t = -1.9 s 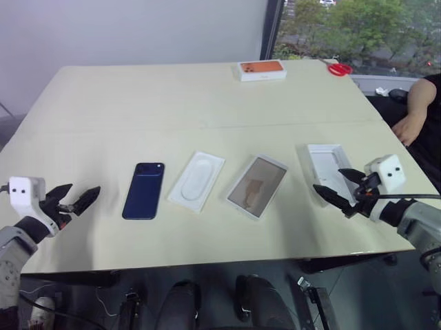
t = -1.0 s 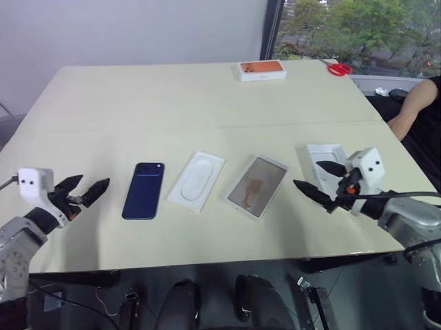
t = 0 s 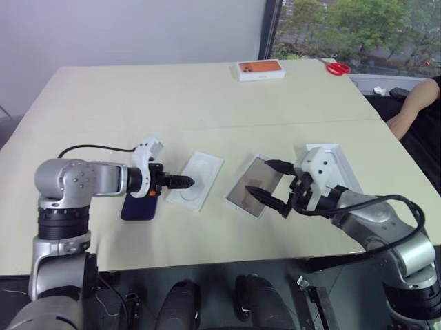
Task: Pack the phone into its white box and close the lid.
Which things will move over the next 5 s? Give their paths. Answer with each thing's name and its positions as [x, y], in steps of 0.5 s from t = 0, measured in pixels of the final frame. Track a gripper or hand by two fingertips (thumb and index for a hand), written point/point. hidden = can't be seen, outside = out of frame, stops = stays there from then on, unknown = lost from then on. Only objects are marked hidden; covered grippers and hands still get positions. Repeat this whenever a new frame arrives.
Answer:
white insert tray: [196, 181] [196, 181] [195, 175] [197, 173] [214, 174] [240, 174] [260, 178] [261, 184] stops
left gripper: [190, 183]/[195, 181] [191, 186]/[195, 185] [183, 180]/[185, 179] [183, 175]/[184, 175] [200, 174]/[201, 174] [226, 173]/[227, 172] [245, 174]/[247, 173] [249, 179]/[251, 178] [236, 175]/[244, 179] [188, 157]/[203, 179] [190, 171]/[202, 197]
right gripper: [264, 162]/[245, 186] [262, 161]/[242, 185] [261, 161]/[241, 185] [261, 159]/[241, 184] [270, 162]/[251, 186] [287, 167]/[267, 191] [302, 172]/[280, 195] [302, 172]/[280, 195] [295, 170]/[277, 191] [266, 176]/[264, 179] [262, 167]/[260, 170]
human hand: [387, 123]/[392, 136] [389, 124]/[395, 137] [388, 124]/[393, 137] [388, 124]/[394, 137] [390, 125]/[396, 138] [393, 127]/[399, 140] [396, 129]/[402, 141] [394, 127]/[401, 140] [394, 128]/[401, 141] [400, 131]/[406, 144] [398, 133]/[404, 146]

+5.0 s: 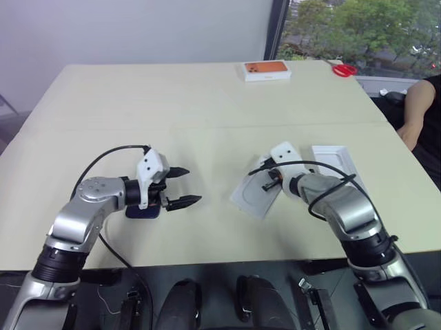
dark blue phone: [143, 191] [143, 191] [143, 191] [143, 191] [143, 191] [159, 192] [166, 187] [164, 188] [166, 186] [172, 162] [256, 168]
left gripper: [190, 171]/[202, 197] [191, 173]/[204, 198] [183, 169]/[197, 192] [124, 171]/[139, 168] [134, 187]/[141, 185] [153, 191]/[162, 190] [169, 191]/[177, 188] [164, 195]/[167, 193] [162, 194]/[164, 192] [167, 175]/[169, 173] [247, 177]/[248, 176]
right gripper: [262, 167]/[260, 170] [257, 171]/[255, 174] [238, 188]/[237, 190] [228, 168]/[227, 171] [189, 184]/[187, 187] [178, 190]/[176, 192] [176, 189]/[175, 192] [175, 191]/[174, 194] [176, 192]/[174, 195] [199, 168]/[198, 171] [278, 181]/[277, 184]
human hand: [398, 133]/[404, 146] [393, 128]/[399, 141] [387, 124]/[393, 137] [391, 129]/[398, 143] [390, 129]/[398, 144] [390, 124]/[396, 138] [390, 124]/[396, 136] [387, 123]/[393, 136] [391, 129]/[399, 144] [401, 131]/[409, 146] [400, 127]/[406, 141]

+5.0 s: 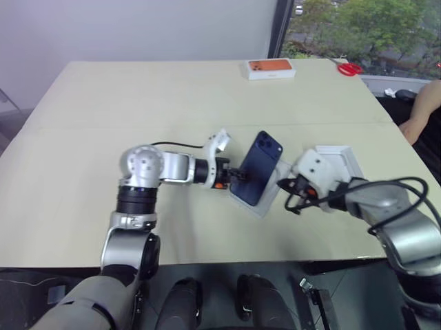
dark blue phone: [256, 168] [261, 176] [263, 182] [264, 184] [263, 185] [262, 186] [262, 189] stops
left gripper: [247, 177]/[248, 176] [257, 180]/[260, 179] [263, 182]/[271, 181] [240, 161]/[247, 159] [233, 170]/[235, 171] [236, 192]/[236, 194] [241, 205]/[241, 207] [246, 209]/[246, 211] [235, 194]/[235, 196] [230, 193]/[230, 195] [229, 194]/[229, 196]
right gripper: [278, 181]/[277, 184] [293, 186]/[293, 188] [303, 186]/[302, 188] [301, 183]/[300, 185] [299, 183]/[298, 185] [285, 186]/[283, 188] [279, 190]/[279, 192] [283, 192]/[282, 194] [315, 171]/[307, 174] [320, 173]/[315, 175] [318, 179]/[316, 181]
human hand: [400, 127]/[406, 141] [400, 127]/[404, 137] [398, 126]/[402, 133] [400, 130]/[404, 136] [403, 133]/[406, 140] [406, 136]/[409, 143] [407, 137]/[410, 144] [396, 123]/[401, 132] [377, 104]/[381, 112] outside outside

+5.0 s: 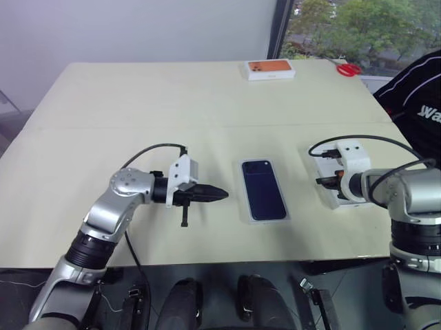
white box lid with blue phone picture: [345, 177] [247, 148] [227, 173] [239, 178] [248, 182] [252, 182] [255, 183] [260, 184] [265, 186] stops
left gripper: [229, 194]/[229, 196] [196, 158]/[196, 160] [201, 164]/[201, 166] [225, 171]/[225, 173] [245, 175]/[245, 177] [241, 181]/[241, 183] [236, 188]/[236, 190] [238, 191]/[238, 194] [243, 194]/[243, 196] [244, 199]/[244, 201] [244, 198]/[244, 200]
right gripper: [318, 179]/[316, 181] [243, 158]/[241, 159] [220, 171]/[218, 171] [248, 162]/[245, 160] [274, 155]/[269, 152] [276, 164]/[273, 163] [278, 173]/[276, 175] [281, 180]/[280, 183] [286, 184]/[284, 187] stops

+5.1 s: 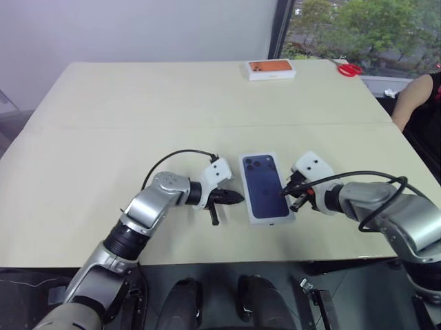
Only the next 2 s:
left gripper: [244, 198]/[244, 200] [245, 197]/[245, 199] [244, 192]/[244, 194] [248, 181]/[248, 183] [254, 164]/[254, 166]
right gripper: [287, 187]/[285, 190] [287, 188]/[286, 190] [286, 186]/[284, 189] [282, 194]/[281, 196] [277, 207]/[276, 209]

